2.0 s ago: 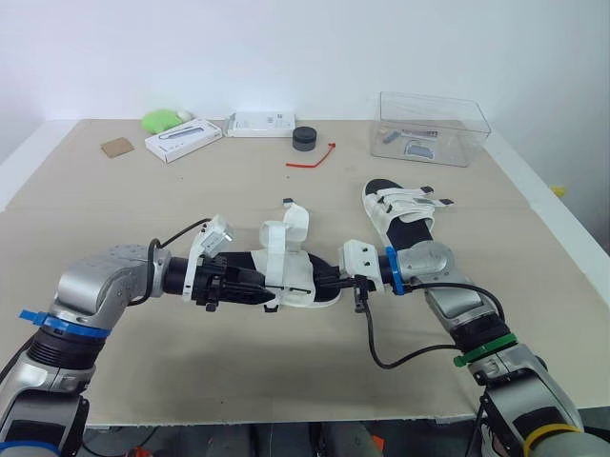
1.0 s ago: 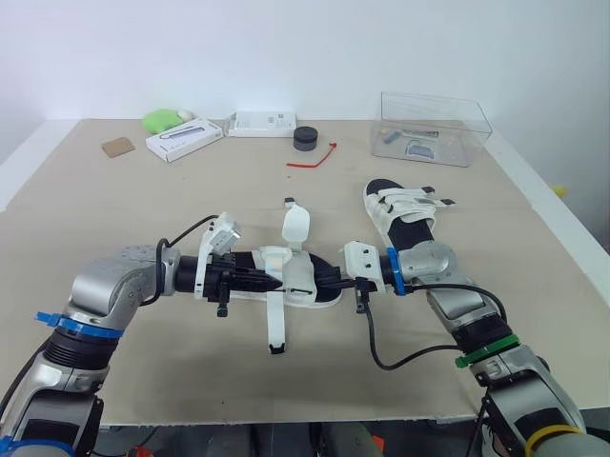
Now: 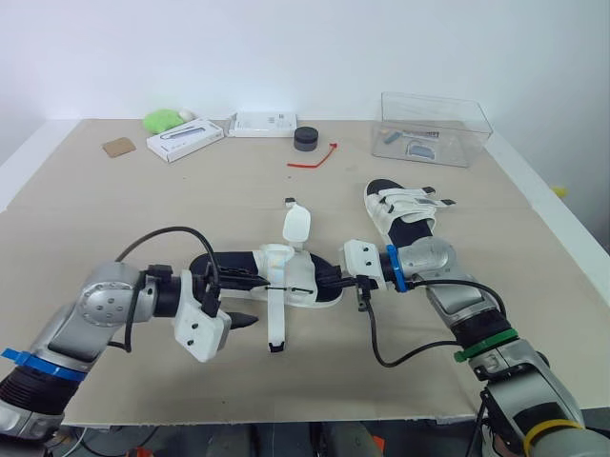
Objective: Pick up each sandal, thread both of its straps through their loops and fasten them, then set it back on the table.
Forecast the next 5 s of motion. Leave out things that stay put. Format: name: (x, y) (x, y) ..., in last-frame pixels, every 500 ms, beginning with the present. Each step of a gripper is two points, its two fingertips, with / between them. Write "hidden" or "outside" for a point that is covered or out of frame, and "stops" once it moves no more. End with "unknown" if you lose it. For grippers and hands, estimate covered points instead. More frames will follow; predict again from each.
left gripper: (271, 283)/(259, 319) (290, 305)/(276, 329) (296, 317)/(288, 331) (296, 285)/(292, 291) (288, 226)/(285, 230) (283, 232)/(280, 235) (282, 235)/(279, 238) (281, 231)/(279, 235) (281, 236)/(278, 240) (278, 246)/(275, 249) (277, 232)/(274, 235)

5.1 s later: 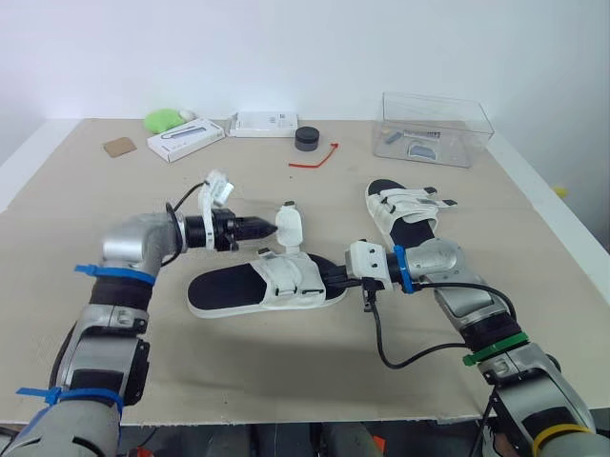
left gripper: (277, 228)/(274, 230) (302, 228)/(298, 232) (314, 194)/(308, 201) (312, 196)/(305, 201) (307, 191)/(304, 195) (300, 226)/(300, 221) (289, 253)/(291, 228) (269, 264)/(265, 225) (281, 363)/(274, 329) (286, 326)/(275, 300) (297, 319)/(289, 304)

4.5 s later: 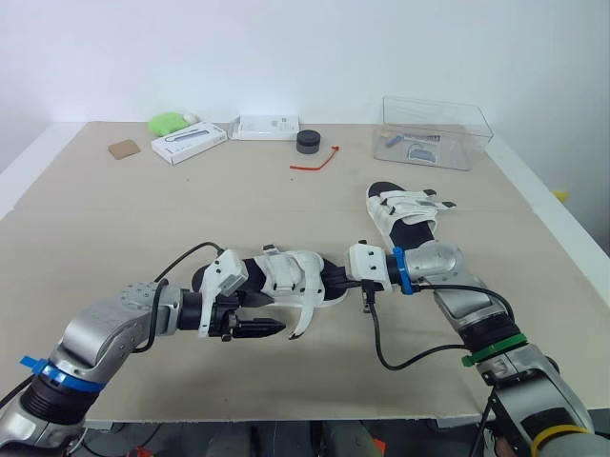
left gripper: (286, 326)/(275, 300) (297, 319)/(289, 304) (308, 313)/(303, 308) (305, 276)/(302, 275) (306, 249)/(303, 252) (320, 261)/(317, 264) (325, 262)/(322, 265) (324, 267)/(321, 268) stops

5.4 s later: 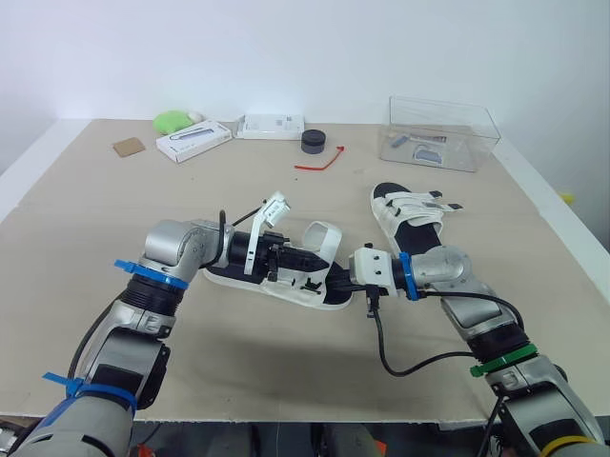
left gripper: (330, 264)/(327, 267) (327, 266)/(324, 268) (324, 268)/(321, 270) (325, 266)/(323, 268) (326, 267)/(323, 269) (326, 270)/(323, 272) (324, 273)/(322, 275) (322, 276)/(319, 278) (321, 281)/(318, 280) (325, 269)/(318, 258) (324, 270)/(317, 259)

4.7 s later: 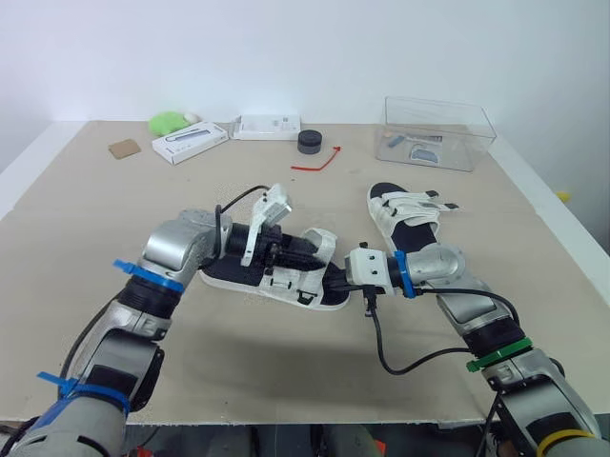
left gripper: (326, 265)/(318, 249) (323, 274)/(317, 265) (319, 284)/(315, 281) (315, 299)/(309, 291) (311, 317)/(302, 299) (308, 328)/(296, 307) (310, 317)/(294, 317) (312, 305)/(293, 327) (314, 304)/(295, 336) (313, 322)/(309, 328) (311, 269)/(309, 272)

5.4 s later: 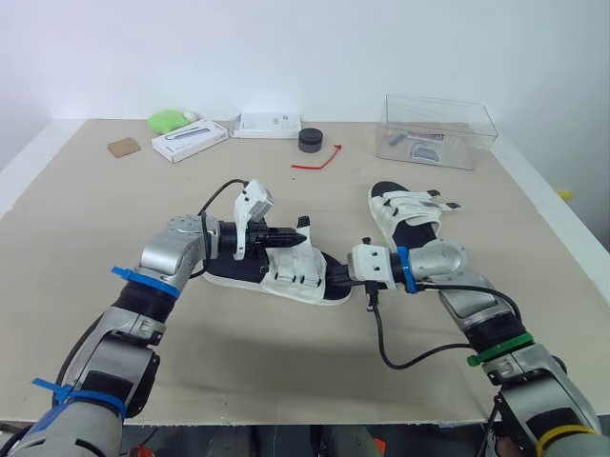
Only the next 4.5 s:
white sandal with black footbed: (279, 271) (282, 272) (282, 272) (282, 272) (282, 272) (295, 270) (294, 268) (288, 255) (231, 232) (185, 214)
left gripper: (307, 237)/(304, 240) (314, 244)/(310, 247) (305, 222)/(295, 202) (312, 236)/(306, 232) (295, 224)/(292, 225) (255, 273)/(252, 227) (297, 260)/(302, 226) (296, 247)/(295, 235) (230, 218)/(228, 208) (177, 194)/(174, 186)
right gripper: (324, 278)/(326, 283) (329, 279)/(331, 284) (330, 279)/(332, 284) (330, 279)/(332, 284) (332, 279)/(334, 284) (366, 241)/(356, 268) (376, 243)/(369, 283) (372, 248)/(363, 292) (366, 231)/(353, 270) (361, 217)/(345, 252)

